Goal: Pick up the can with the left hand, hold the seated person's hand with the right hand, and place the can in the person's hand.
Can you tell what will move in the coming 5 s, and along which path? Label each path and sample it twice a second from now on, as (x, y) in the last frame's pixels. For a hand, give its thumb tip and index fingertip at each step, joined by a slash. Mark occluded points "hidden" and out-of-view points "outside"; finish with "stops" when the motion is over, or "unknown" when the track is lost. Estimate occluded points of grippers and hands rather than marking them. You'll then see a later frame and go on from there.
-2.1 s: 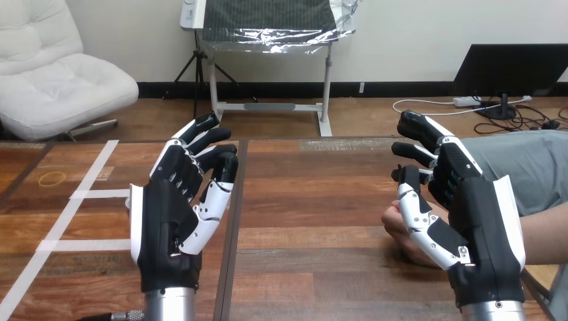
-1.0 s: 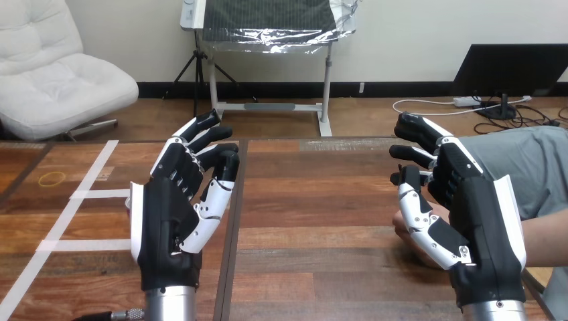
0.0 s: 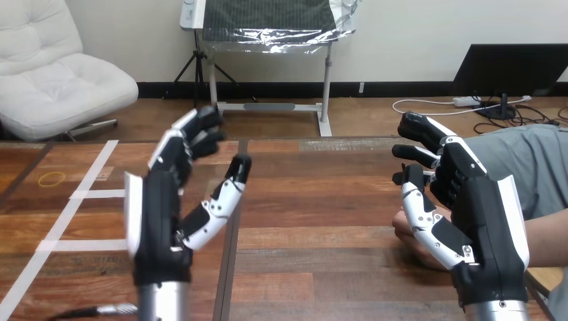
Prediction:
left robot hand: (244, 157)/(218, 111) (221, 145)/(183, 84) (193, 146)/(156, 70) (178, 155)/(152, 76) (175, 165)/(163, 87) (180, 174)/(172, 100) (185, 185)/(181, 117) (189, 198)/(188, 135) (185, 206)/(186, 146) (183, 214)/(186, 155) (181, 216)/(182, 158)

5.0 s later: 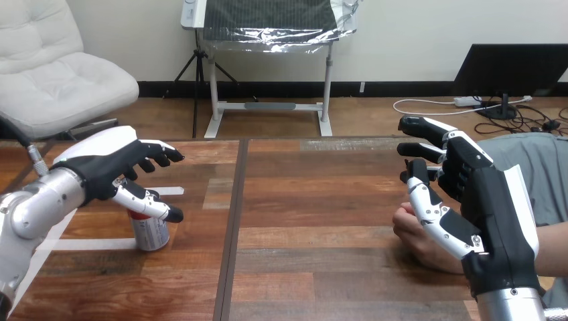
left robot hand: (181, 216)/(182, 158) (175, 223)/(179, 163) (170, 230)/(175, 168) (165, 235)/(171, 172) (162, 237)/(167, 175) (158, 239)/(162, 178) (157, 244)/(162, 183) (156, 249)/(162, 190) (156, 248)/(160, 190) (159, 246)/(161, 188) (164, 245)/(164, 192)
right robot hand: (415, 160)/(400, 123) (414, 161)/(398, 125) (413, 162)/(396, 127) (413, 163)/(394, 129) (412, 163)/(393, 130) (412, 164)/(392, 132) (411, 164)/(391, 133) (411, 165)/(390, 135) stops

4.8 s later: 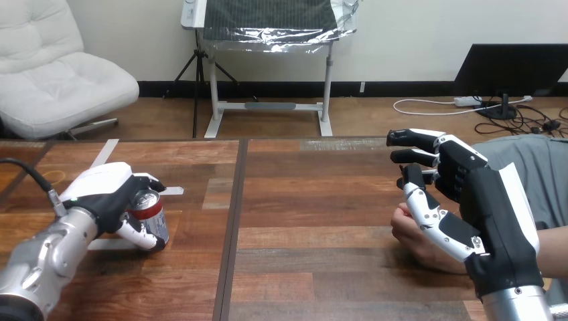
red and silver can: (148, 221) (146, 224) (143, 227) (141, 229) (140, 230) (141, 228) (147, 221) (160, 210) (173, 200) (193, 191) (217, 189)
left robot hand: (163, 246)/(164, 189) (165, 244)/(163, 197) (166, 243)/(162, 204) (166, 242)/(161, 208) (165, 242)/(160, 208) (165, 240)/(159, 206) (171, 234)/(164, 199) (184, 223)/(176, 188) (196, 213)/(189, 176) (217, 207)/(210, 168) (241, 207)/(235, 168)
right robot hand: (411, 166)/(388, 138) (410, 167)/(387, 139) (409, 167)/(386, 140) (409, 168)/(386, 141) (408, 170)/(385, 143) (408, 171)/(384, 144) (407, 171)/(384, 144) (407, 171)/(384, 144) (407, 171)/(384, 144) (406, 171)/(384, 144) (402, 176)/(387, 146)

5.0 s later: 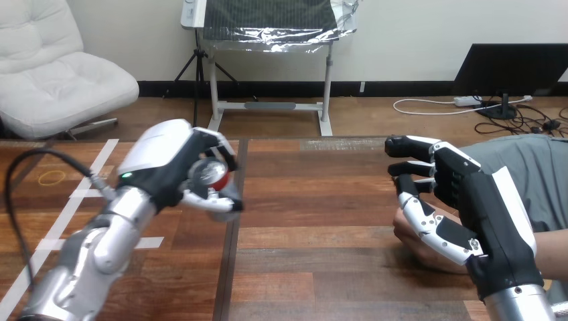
red and silver can: (217, 189) (242, 174) (268, 160) (276, 158) (278, 159) stops
left robot hand: (241, 207)/(235, 168) (269, 193)/(263, 153) (296, 179)/(290, 138) (306, 177)/(300, 136) (308, 178)/(303, 138) stops
right robot hand: (402, 176)/(387, 146) (419, 202)/(409, 148) (435, 228)/(431, 150) (466, 249)/(457, 165) (500, 275)/(477, 194) (512, 293)/(484, 213) (519, 307)/(489, 228) (522, 306)/(498, 229) (523, 300)/(502, 230) (523, 297)/(501, 232) (520, 299)/(499, 234)

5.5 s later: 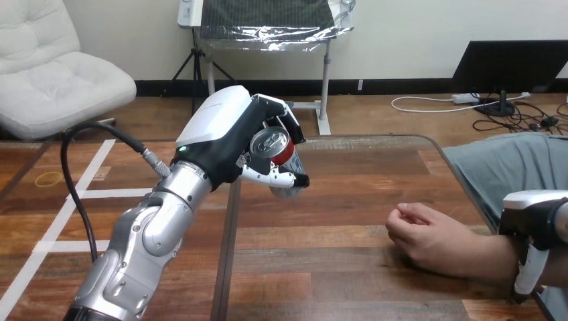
red and silver can: (278, 162) (277, 162) (277, 162) (277, 164) (280, 168) (298, 166) (319, 162) (340, 159) (361, 158) (372, 160) (374, 161)
left robot hand: (308, 181)/(303, 142) (307, 181)/(302, 142) (307, 181)/(302, 142) (308, 182)/(302, 143) (311, 186)/(305, 147) (329, 184)/(322, 145) (350, 180)/(342, 140) (372, 176)/(362, 136) (394, 176)/(385, 135) (405, 179)/(397, 138) (407, 180)/(399, 140)
right robot hand: (516, 301)/(498, 236) (515, 303)/(496, 238) (512, 301)/(493, 237) (508, 298)/(492, 235) (502, 293)/(489, 231) (495, 285)/(483, 221) (489, 276)/(476, 211) (482, 267)/(469, 200) (478, 259)/(464, 191) (478, 256)/(462, 186) (479, 257)/(461, 187)
human hand: (398, 206)/(395, 218) (399, 206)/(394, 218) (398, 203)/(392, 215) (395, 202)/(387, 215) (390, 196)/(373, 217) (388, 186)/(355, 220) (386, 176)/(336, 223) (385, 165)/(318, 226) (394, 149)/(322, 194) (396, 142)/(343, 183) (396, 142)/(349, 182)

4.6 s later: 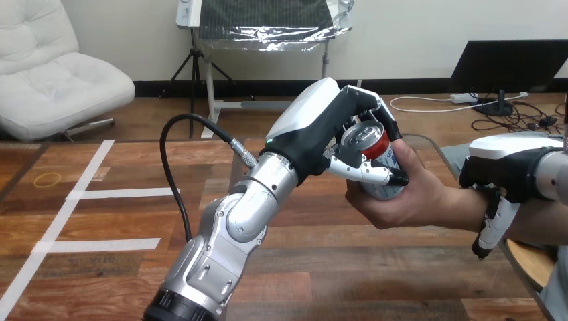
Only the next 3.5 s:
red and silver can: (374, 160) (374, 161) (375, 162) (375, 163) (372, 170) (370, 174) (372, 169) (374, 165)
left robot hand: (406, 179)/(399, 139) (407, 180)/(399, 140) (408, 181)/(400, 142) (409, 182)/(400, 143) (397, 193)/(398, 148) (372, 198)/(381, 146) (322, 183)/(331, 127) (289, 163)/(292, 111)
right robot hand: (478, 255)/(461, 185) (479, 257)/(461, 187) (480, 259)/(460, 188) (480, 261)/(459, 190) (478, 255)/(452, 190) (482, 244)/(454, 178) (496, 228)/(469, 153) (505, 220)/(477, 145)
human hand: (396, 141)/(348, 182) (396, 142)/(349, 182) (397, 143)/(350, 183) (398, 145)/(351, 184) (393, 153)/(349, 192) (390, 156)/(349, 192) (392, 151)/(350, 181) (394, 147)/(351, 178)

